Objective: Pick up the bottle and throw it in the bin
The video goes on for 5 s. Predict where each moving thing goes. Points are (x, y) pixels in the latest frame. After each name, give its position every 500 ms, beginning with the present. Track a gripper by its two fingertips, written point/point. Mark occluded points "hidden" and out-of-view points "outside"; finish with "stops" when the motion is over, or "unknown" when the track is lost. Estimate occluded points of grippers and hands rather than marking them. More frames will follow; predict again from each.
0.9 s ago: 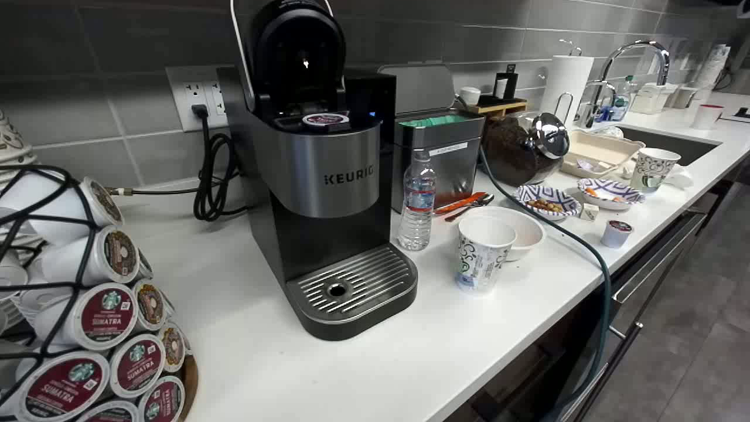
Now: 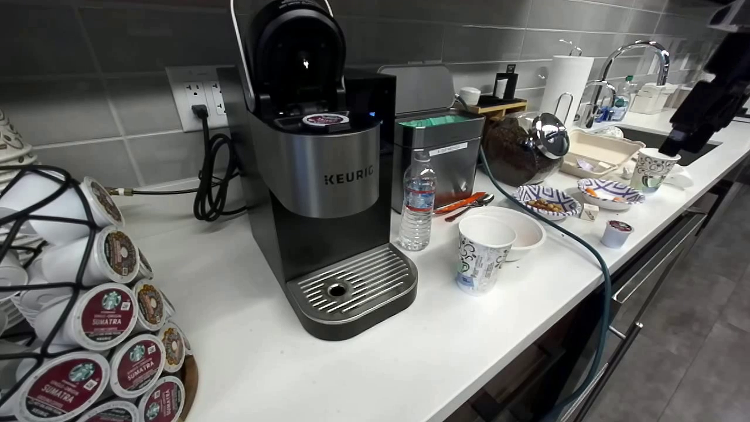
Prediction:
small white coffee pod: (616, 233) (616, 233) (616, 233) (616, 233) (616, 233) (616, 232) (613, 202) (583, 169) (563, 153) (510, 101) (470, 93)
gripper: (688, 150)/(667, 153) (696, 196)/(672, 205) (671, 202)/(646, 212) (645, 216)/(619, 227) (637, 222)/(613, 231) (629, 226)/(614, 232) (628, 198)/(614, 204) (590, 156)/(579, 161) (581, 151)/(570, 156) (520, 86)/(507, 91) (487, 79)/(474, 85)

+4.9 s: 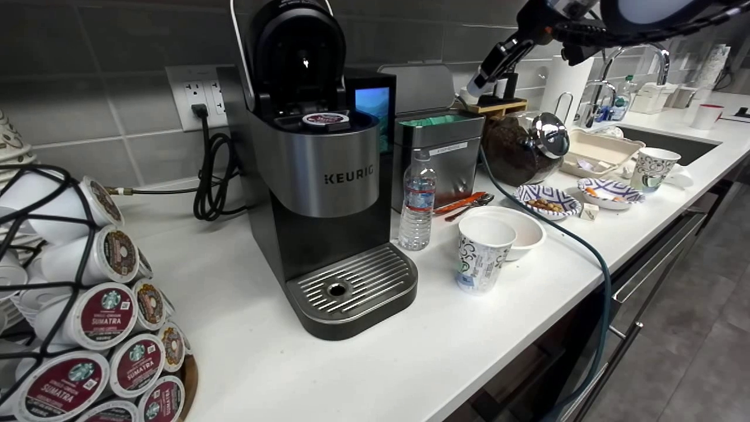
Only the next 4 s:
small white coffee pod: (472, 93) (457, 95) (445, 101) (441, 111) hidden hidden hidden hidden hidden
gripper: (491, 78)/(479, 85) (469, 84)/(457, 91) (456, 91)/(444, 98) (451, 100)/(439, 108) (452, 101)/(436, 110) (456, 80)/(432, 92) (492, 57)/(466, 67) (543, 47)/(515, 53) unknown

